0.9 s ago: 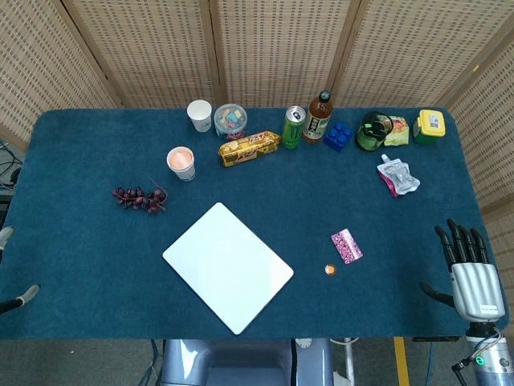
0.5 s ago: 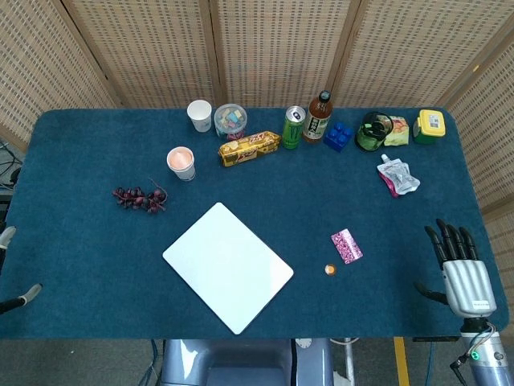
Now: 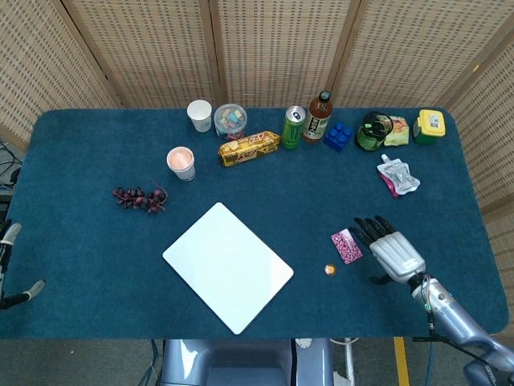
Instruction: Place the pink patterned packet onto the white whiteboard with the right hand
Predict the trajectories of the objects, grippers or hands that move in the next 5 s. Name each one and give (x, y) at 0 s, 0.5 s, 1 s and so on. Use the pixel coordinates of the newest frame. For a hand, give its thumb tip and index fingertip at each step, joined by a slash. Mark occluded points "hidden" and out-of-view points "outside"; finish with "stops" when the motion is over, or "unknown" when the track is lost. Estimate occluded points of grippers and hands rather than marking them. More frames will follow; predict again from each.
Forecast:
pink patterned packet: (347, 246) (347, 246) (347, 246) (347, 246) (347, 246) (347, 246) (344, 247) (324, 245) (280, 254) (254, 256) (236, 233)
left robot hand: (44, 281)/(20, 224) (49, 277)/(28, 221) (50, 276)/(29, 220) (50, 276)/(29, 220) (50, 276)/(30, 220) (51, 277)/(31, 220) (51, 277)/(31, 220) (52, 277)/(32, 221) (52, 278)/(33, 221) stops
right robot hand: (370, 279)/(349, 228) (356, 266)/(330, 224) (351, 263)/(327, 223) (351, 262)/(329, 226) (353, 261)/(336, 230) (353, 261)/(336, 230) (351, 262)/(332, 231) (331, 260)/(312, 229) (289, 269)/(267, 237) (266, 274)/(242, 240) (287, 269)/(259, 224)

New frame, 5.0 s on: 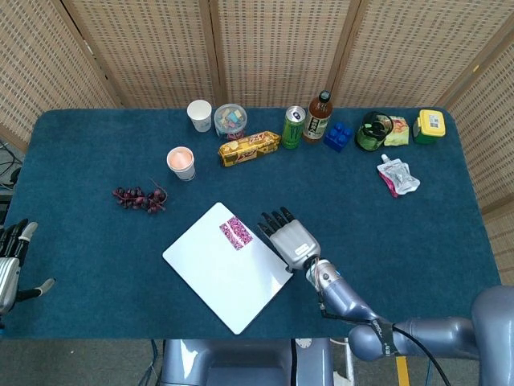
small round orange magnet: (330, 269) (330, 269) (330, 269) (330, 269) (330, 269) (326, 271) (307, 260) (265, 244) (238, 237) stops
left robot hand: (54, 279)/(36, 223) (57, 280)/(41, 224) (59, 280)/(43, 225) (59, 281)/(44, 225) (59, 281)/(44, 224) (59, 281)/(44, 224) (59, 280)/(43, 223) (58, 277)/(42, 220) (52, 273)/(32, 216) (47, 272)/(25, 216) (49, 273)/(27, 216)
right robot hand: (287, 269)/(259, 224) (330, 273)/(316, 240) (335, 275)/(324, 248) (334, 276)/(326, 254) (332, 275)/(325, 258) (328, 276)/(321, 261) (309, 266)/(302, 251) (267, 251)/(261, 235) (241, 245)/(234, 229) (238, 245)/(229, 225) (243, 244)/(227, 213)

